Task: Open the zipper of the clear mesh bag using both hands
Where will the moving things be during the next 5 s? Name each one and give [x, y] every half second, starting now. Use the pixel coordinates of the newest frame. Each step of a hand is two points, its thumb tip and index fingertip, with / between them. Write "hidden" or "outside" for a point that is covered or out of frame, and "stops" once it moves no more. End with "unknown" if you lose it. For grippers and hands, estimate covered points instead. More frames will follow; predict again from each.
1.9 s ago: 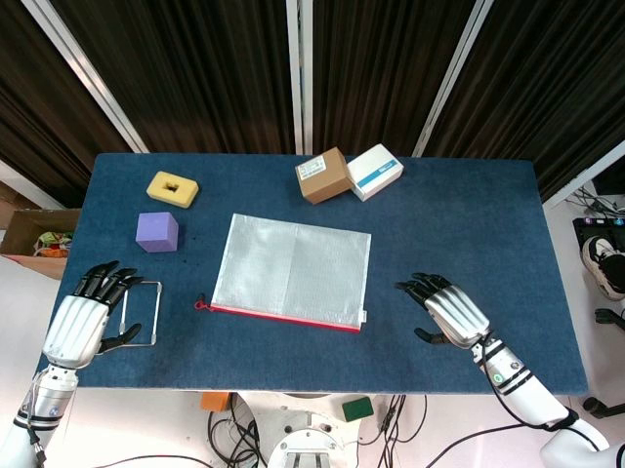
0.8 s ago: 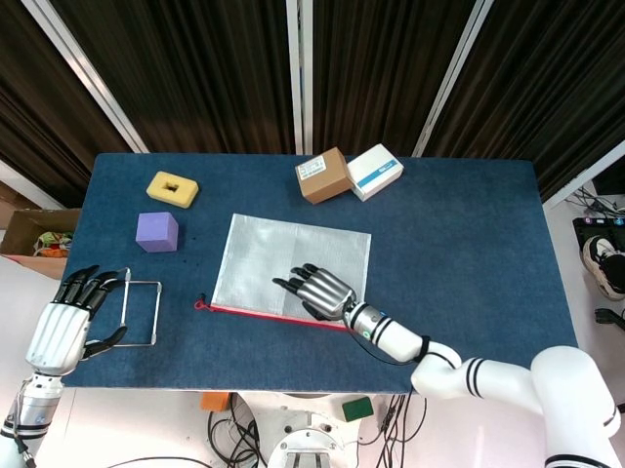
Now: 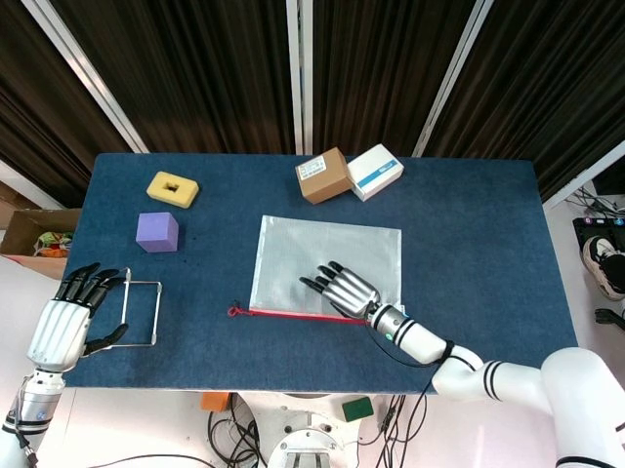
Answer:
right robot hand: [330, 301]/[300, 279] [301, 307]/[268, 284] [269, 321]/[239, 305] [249, 335]/[223, 326] [258, 343]/[241, 338] [250, 340]/[247, 341] [241, 334]/[237, 332] [240, 333]/[236, 331] [238, 334]/[235, 333] [238, 334]/[234, 333] [252, 332]/[243, 321]

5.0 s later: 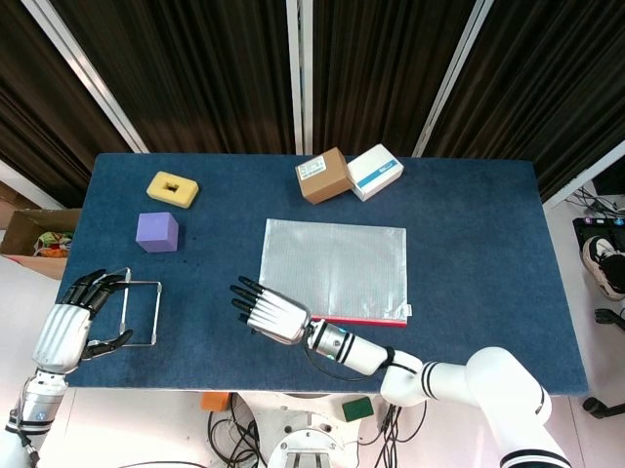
left robot hand: [132, 331]/[129, 284] [162, 316]/[163, 268] [187, 312]/[192, 264] [241, 311]/[254, 265] [272, 319]/[276, 275] [280, 314]/[284, 278] [282, 313]/[285, 281] [284, 307]/[288, 276] [281, 302]/[282, 286] [275, 296]/[275, 284] [266, 286]/[265, 275]
right robot hand: [252, 332]/[243, 321] [267, 319]/[261, 305] [271, 315]/[265, 300] [272, 314]/[266, 301] [274, 307]/[265, 294] [276, 307]/[268, 293] [279, 307]/[270, 294] [289, 309]/[280, 299] [302, 311]/[294, 301] [319, 310]/[312, 300] [353, 312]/[347, 301]

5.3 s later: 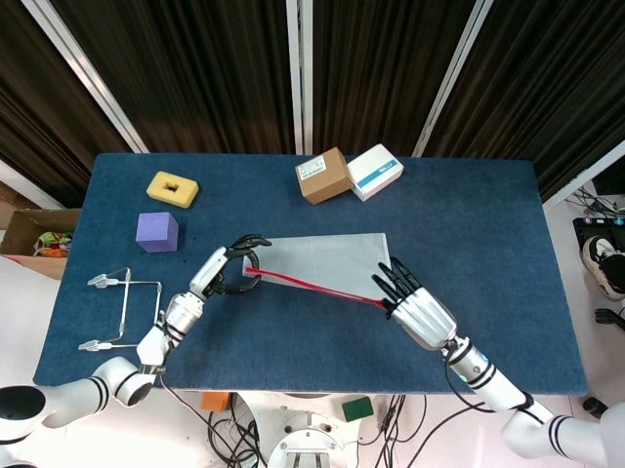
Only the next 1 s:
left robot hand: [259, 277]/[257, 268] [256, 279]/[253, 270] [254, 289]/[265, 252]
right robot hand: [388, 316]/[383, 303] [436, 319]/[431, 305] [434, 331]/[410, 283]

